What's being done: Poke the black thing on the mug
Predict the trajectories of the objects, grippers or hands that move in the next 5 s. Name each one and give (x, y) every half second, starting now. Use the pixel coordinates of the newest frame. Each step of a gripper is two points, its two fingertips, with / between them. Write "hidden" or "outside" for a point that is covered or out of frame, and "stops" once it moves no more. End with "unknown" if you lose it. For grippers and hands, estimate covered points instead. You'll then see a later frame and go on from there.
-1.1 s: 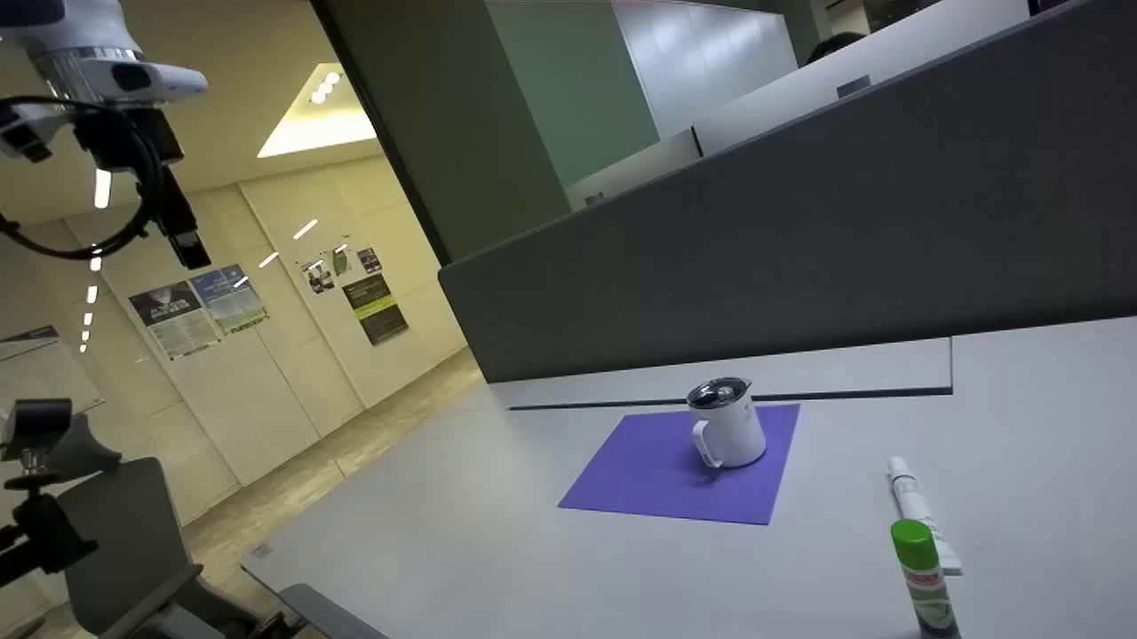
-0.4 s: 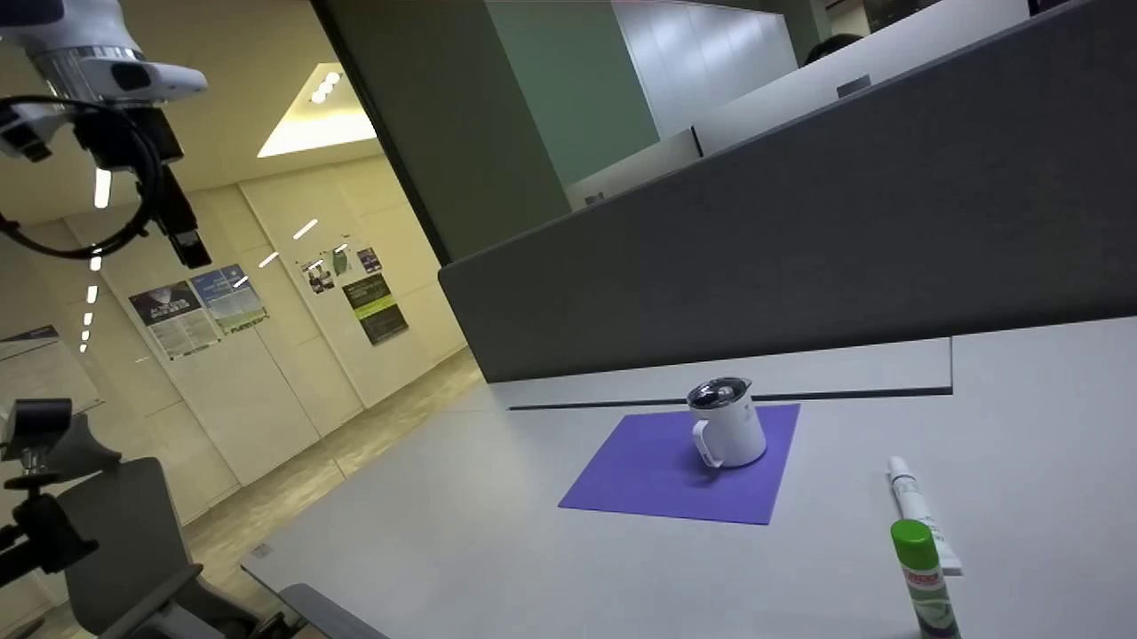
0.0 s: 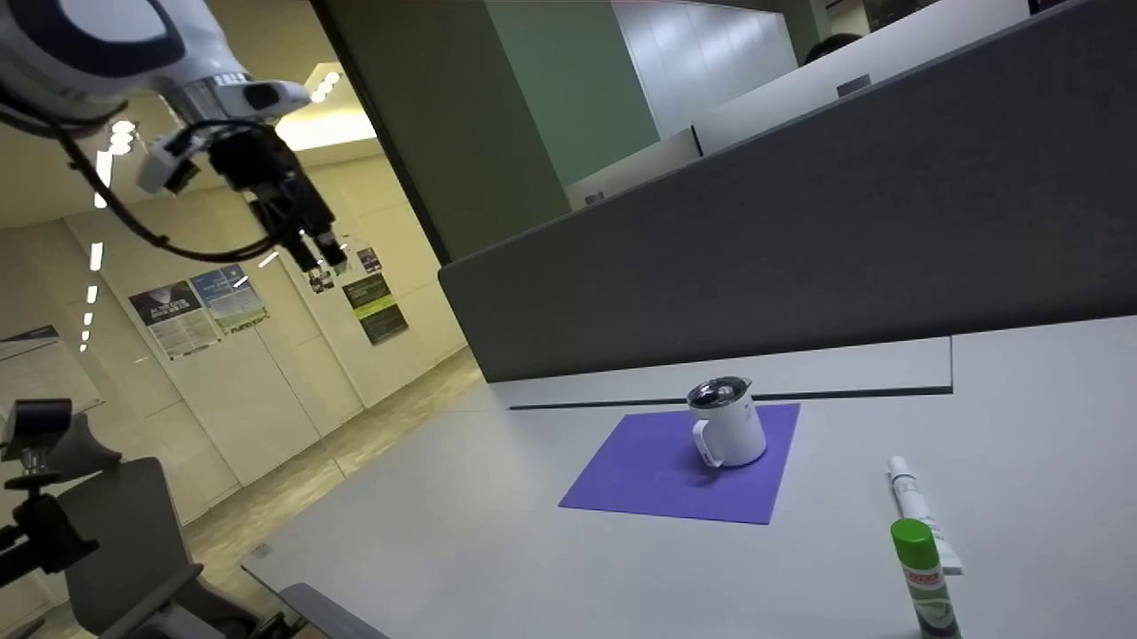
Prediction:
gripper: (334, 261)/(309, 267) (513, 278)/(476, 291) (550, 286)/(511, 298) (554, 283)/(516, 296) (622, 288)/(597, 296) (648, 324)/(648, 324) (650, 323)/(650, 323) (662, 330)/(661, 330) (696, 353)/(695, 353) (706, 365)/(706, 365) (713, 380)/(712, 380)

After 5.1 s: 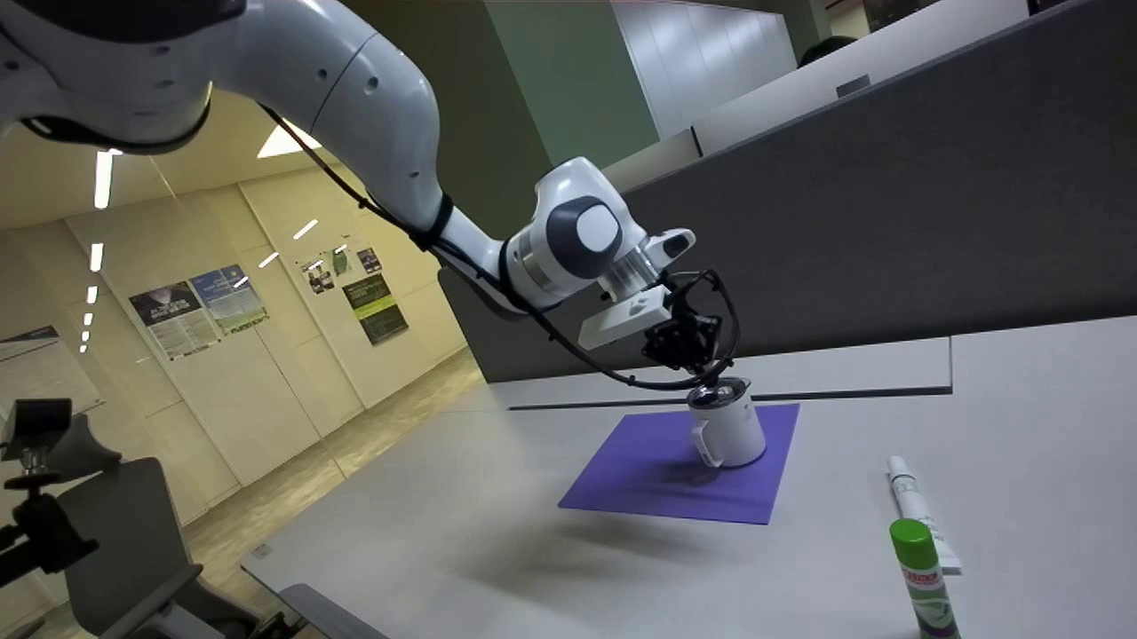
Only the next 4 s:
gripper: (714, 382)/(713, 382) (713, 390)/(712, 390) (706, 391)/(706, 391) (706, 396)/(705, 396) (709, 395)/(708, 395) (717, 392)/(716, 392) (697, 369)/(696, 369) (685, 322)/(671, 322) (714, 309)/(670, 315)

